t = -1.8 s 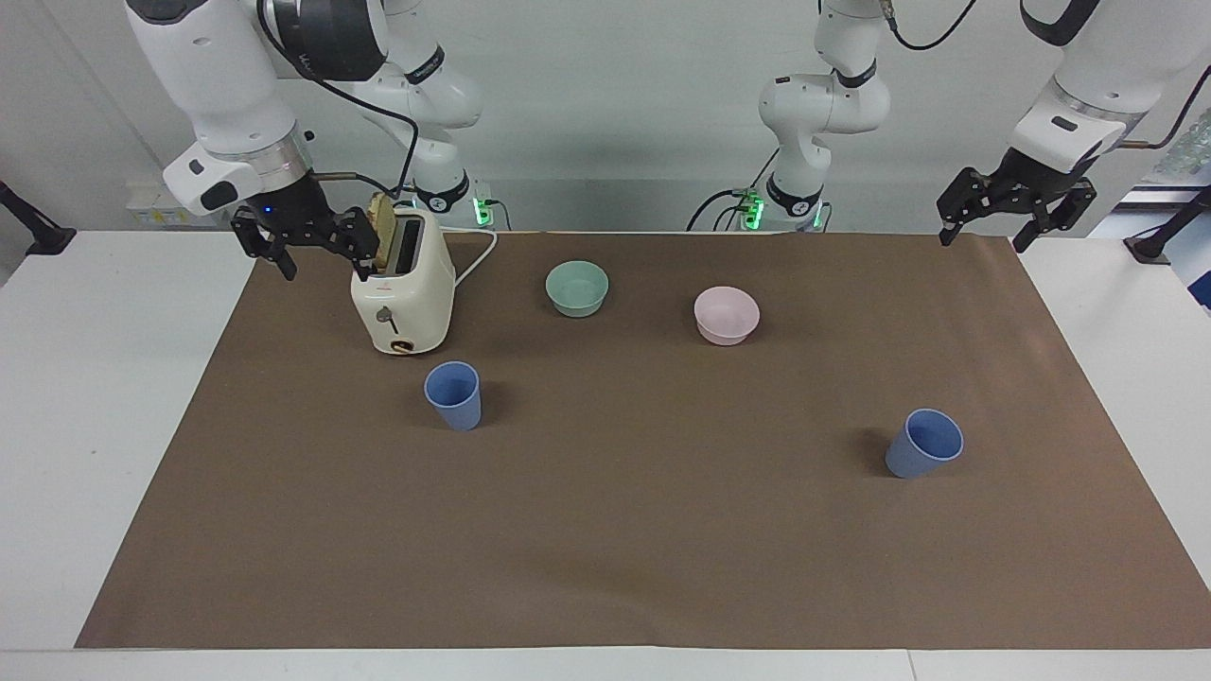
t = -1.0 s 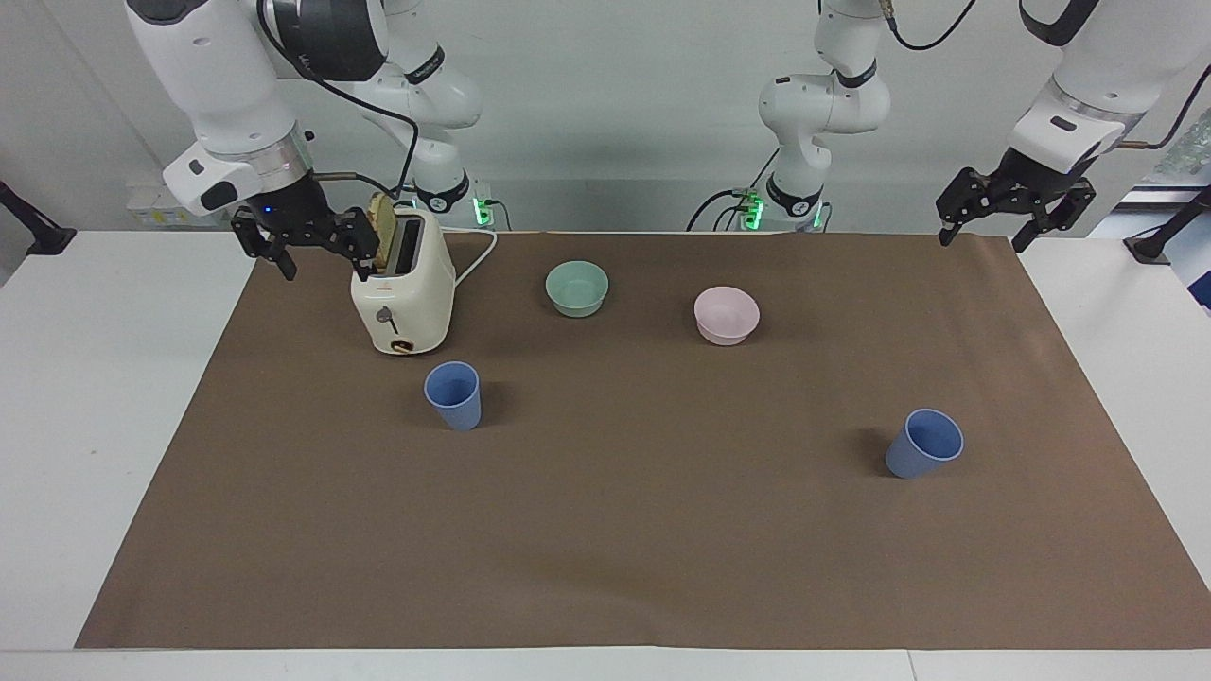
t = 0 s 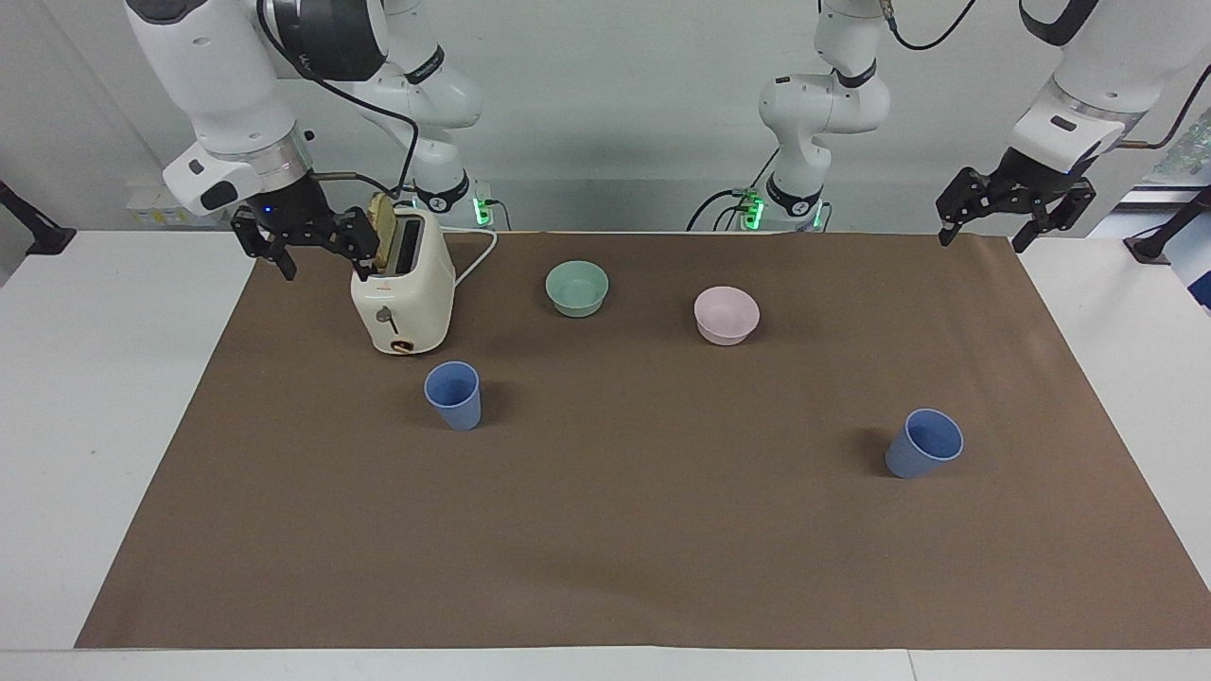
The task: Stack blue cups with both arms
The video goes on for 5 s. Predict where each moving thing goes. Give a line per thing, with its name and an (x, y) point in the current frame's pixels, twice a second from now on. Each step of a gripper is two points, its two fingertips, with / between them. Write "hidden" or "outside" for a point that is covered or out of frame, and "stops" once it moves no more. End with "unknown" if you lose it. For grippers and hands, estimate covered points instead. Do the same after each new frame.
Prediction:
blue cup: (923, 443) (923, 443) (923, 443) (923, 443) (923, 443) (923, 443) (914, 438) (827, 423) (677, 394) (651, 386) (651, 386)
robot's left gripper: (948, 242)/(1016, 247) (950, 243)/(1019, 249) (954, 257)/(1024, 262) (960, 332)/(1027, 334) (958, 416)/(1018, 415) (938, 440)/(992, 439) (937, 442)/(956, 442) (856, 426)/(858, 426) (701, 397)/(703, 397) (661, 381)/(689, 385) (704, 348)/(759, 355)
robot's right gripper: (294, 276)/(362, 277) (294, 276)/(362, 277) (294, 276)/(362, 277) (294, 276)/(362, 277) (294, 276)/(362, 277) (292, 276)/(360, 277) (293, 276)/(360, 277) (297, 277)/(366, 278) (338, 298)/(405, 294) (373, 359)/(434, 354) (399, 391)/(454, 386)

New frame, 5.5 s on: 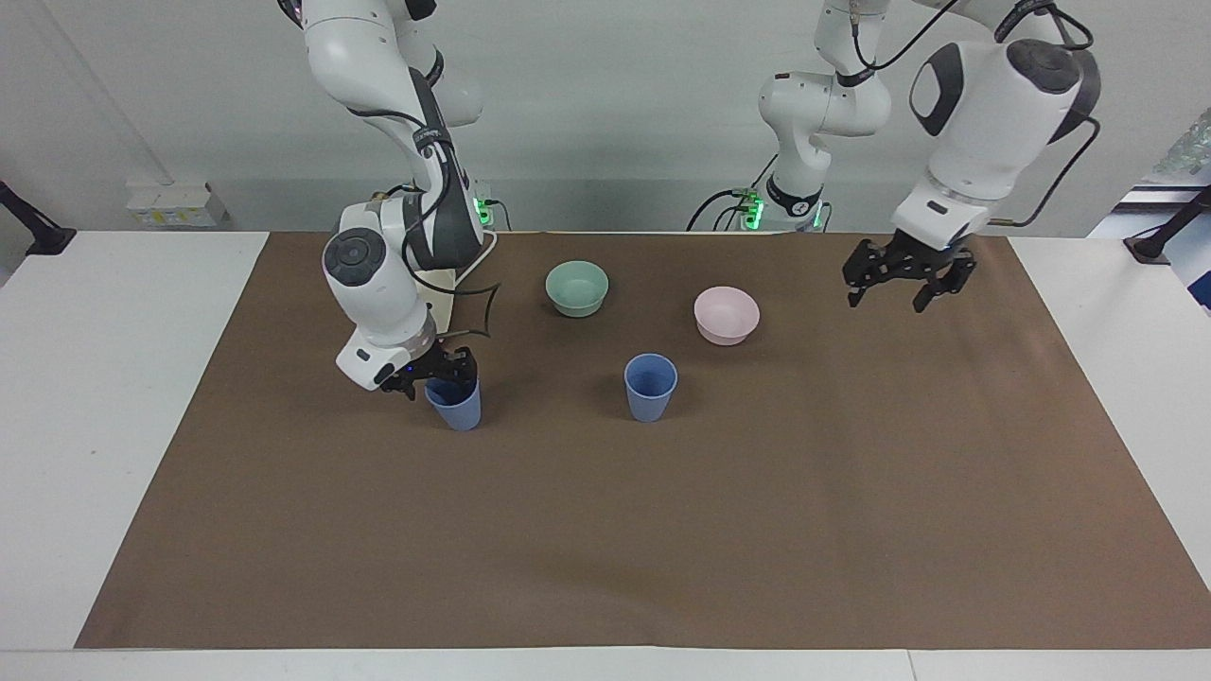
blue cup: (454, 393) (460, 393) (460, 391) (458, 370) (498, 355) (580, 336) (661, 328) (660, 340) (657, 354) (655, 369) (652, 378)
robot's left gripper: (856, 304)/(917, 308) (976, 245)/(1045, 251) (975, 246)/(1044, 252) (961, 261)/(1028, 267) (959, 264)/(1025, 270) (961, 261)/(1028, 266) stops
robot's right gripper: (414, 396)/(463, 390) (438, 398)/(445, 396) (438, 398)/(440, 398) (429, 373)/(431, 373) (472, 358)/(474, 358) (551, 337)/(554, 337) (634, 327)/(637, 327) (637, 341)/(639, 341) (631, 351)/(633, 351) (624, 355)/(647, 355) (568, 345)/(628, 351)

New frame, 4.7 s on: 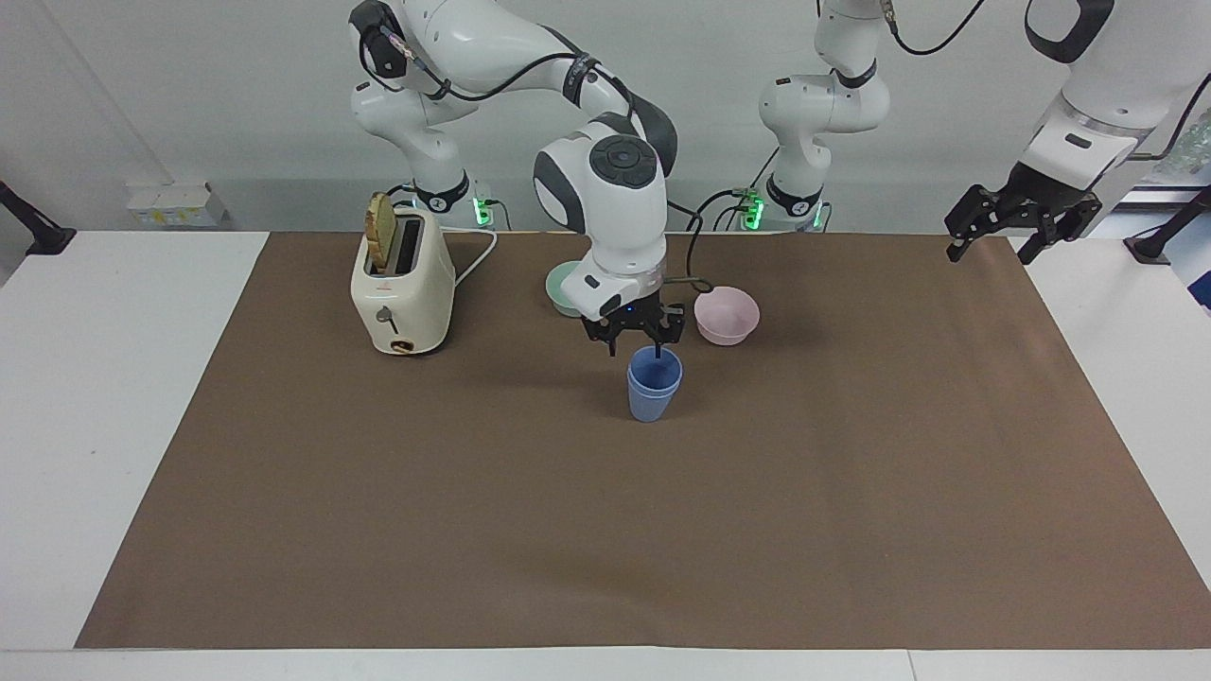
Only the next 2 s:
robot's right gripper: (613, 353)/(655, 355) (518, 321)/(581, 328) (385, 250)/(456, 256) (255, 256)/(327, 260) (227, 262)/(299, 265)

